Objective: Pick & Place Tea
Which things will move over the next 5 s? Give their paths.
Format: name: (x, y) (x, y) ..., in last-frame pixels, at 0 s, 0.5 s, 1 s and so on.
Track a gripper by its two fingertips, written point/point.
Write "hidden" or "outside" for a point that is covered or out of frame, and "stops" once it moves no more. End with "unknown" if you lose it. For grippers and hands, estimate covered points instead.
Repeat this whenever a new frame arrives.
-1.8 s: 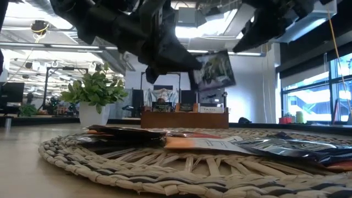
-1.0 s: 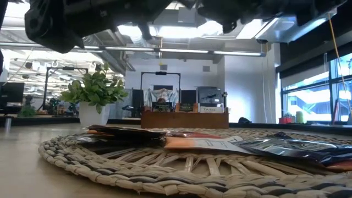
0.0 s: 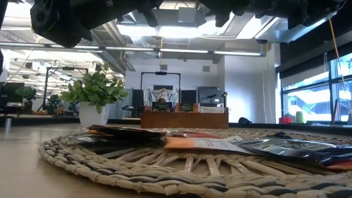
blackcurrant tea packet: hidden hidden hidden hidden (197, 50) (199, 76) (194, 74) (192, 71) (186, 71) (176, 71) (163, 85)
robot's left gripper: outside outside outside outside (189, 25)/(188, 7) (180, 60)/(182, 49) (182, 64)/(183, 56) (183, 60)/(183, 59) (183, 60)/(183, 60) (170, 61)/(170, 61) (159, 77)/(159, 77)
robot's right gripper: outside outside outside (193, 2)/(193, 2) (214, 69)/(214, 69) (214, 95)/(213, 95) (207, 89)/(207, 89) (206, 87)/(206, 87) (211, 84)/(208, 88) (230, 48)/(222, 56) (233, 71)/(227, 76)

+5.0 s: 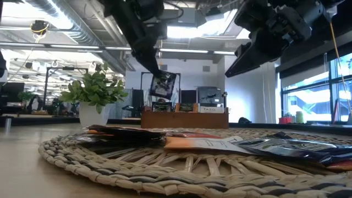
blackcurrant tea packet: (163, 85) (164, 102) (162, 108) stops
robot's left gripper: (159, 77)/(159, 77) (162, 95)/(162, 95) (159, 101)/(159, 101) (159, 100)/(159, 101) (156, 98)/(158, 100) (157, 86)/(160, 87) (169, 31)/(170, 27) (138, 11)/(134, 3) (124, 14)/(117, 4) (120, 18)/(113, 7) (120, 20)/(112, 10)
robot's right gripper: (233, 71)/(227, 76) (233, 73)/(227, 77) (233, 74)/(227, 78) (233, 74)/(227, 78) (233, 74)/(227, 78) (230, 70)/(225, 74) (231, 71)/(225, 75) (195, 46)/(196, 50) (162, 82)/(163, 82) (162, 95)/(165, 95) (161, 101)/(163, 102)

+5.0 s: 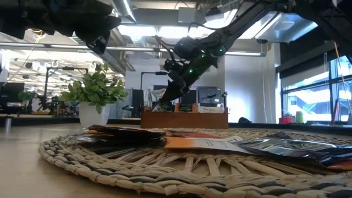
robot's right gripper: (161, 101)/(163, 102) (161, 101)/(161, 101) (160, 95)/(160, 95) (162, 95)/(162, 95) (161, 94)/(161, 94) (179, 101)/(179, 101) (177, 106)/(178, 106) (177, 106)/(178, 107) (176, 106)/(176, 106) (174, 105)/(175, 105) (170, 102)/(171, 103)

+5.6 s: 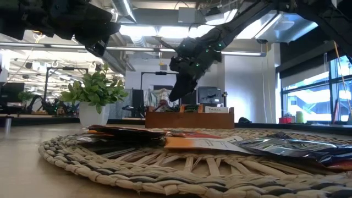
blackcurrant tea packet: (167, 114) (167, 114) (167, 114) (166, 114) (166, 111) (166, 102) (170, 106) (173, 107) (171, 111) (170, 112) (169, 114)
robot's left gripper: (119, 26)/(112, 17) (119, 26)/(112, 17) (119, 26)/(112, 17) (119, 27)/(112, 18) (119, 27)/(112, 18) (119, 27)/(112, 18) (118, 30)/(111, 21) (118, 30)/(111, 21) (119, 30)/(111, 21) (117, 35)/(109, 26) (117, 34)/(109, 25)
robot's right gripper: (169, 97)/(171, 100) (168, 103)/(169, 107) (166, 107)/(167, 111) (166, 107)/(166, 110) (166, 108)/(166, 109) (166, 99)/(166, 99) (169, 104)/(169, 104) (172, 105)/(172, 105) (173, 95)/(174, 95) (162, 95)/(162, 97) (166, 106)/(167, 104)

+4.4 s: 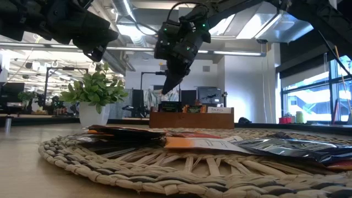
robot's left gripper: (117, 34)/(110, 26) (117, 34)/(109, 26) (117, 35)/(110, 26) (117, 34)/(110, 26) (126, 28)/(120, 17) (172, 72)/(171, 64) (184, 79)/(184, 79) (179, 122)/(179, 122) (178, 131)/(178, 131) (182, 116)/(182, 115) (174, 125)/(174, 125)
robot's right gripper: (164, 91)/(163, 93) (164, 107)/(165, 105) (169, 95)/(170, 93) (181, 64)/(179, 66) (201, 86)/(197, 90) (203, 91)/(200, 95) (205, 93)/(202, 98) (205, 91)/(202, 96) (205, 89)/(202, 94) (216, 99)/(213, 104) (211, 95)/(207, 100)

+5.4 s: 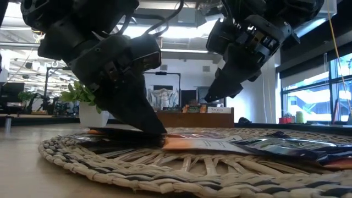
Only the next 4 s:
round woven placemat: (203, 162) (207, 162) (210, 162) (200, 164) (195, 165) (192, 165) (189, 166) (186, 166) (184, 166)
red tea packet: (193, 135) (199, 135) stops
robot's left gripper: (165, 137)/(165, 137) (177, 123)/(177, 123) (177, 138)/(177, 138) (185, 127)/(185, 127) (180, 134)/(180, 134) (179, 135)/(179, 135) stops
robot's right gripper: (210, 93)/(207, 100) (226, 108)/(226, 121) (222, 108)/(226, 121) (221, 126)/(227, 139) (220, 123)/(225, 138) (223, 113)/(229, 133) (229, 113)/(239, 135) (221, 118)/(233, 139) (220, 125)/(227, 139)

